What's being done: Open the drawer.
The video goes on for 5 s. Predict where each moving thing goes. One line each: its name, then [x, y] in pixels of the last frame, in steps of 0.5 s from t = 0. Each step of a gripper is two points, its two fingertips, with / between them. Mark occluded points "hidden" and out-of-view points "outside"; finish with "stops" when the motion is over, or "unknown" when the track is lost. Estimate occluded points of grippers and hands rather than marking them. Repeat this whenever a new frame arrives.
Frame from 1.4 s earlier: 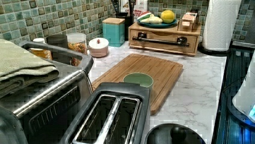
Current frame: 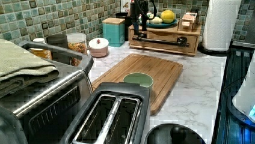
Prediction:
wooden drawer with black handle: [165, 37] [165, 37] [165, 37] [165, 37] [165, 37] [164, 38] [162, 40] [161, 42] [159, 46] [157, 48] [157, 48]
robot gripper: [136, 35]/[144, 31] [148, 33]/[154, 29] [152, 33]/[158, 28] [149, 38]/[155, 32] [148, 47]/[154, 40] [147, 55]/[154, 47] [145, 59]/[152, 50] [143, 63]/[151, 53] [140, 68]/[148, 58] [139, 72]/[147, 61] [140, 72]/[148, 61]

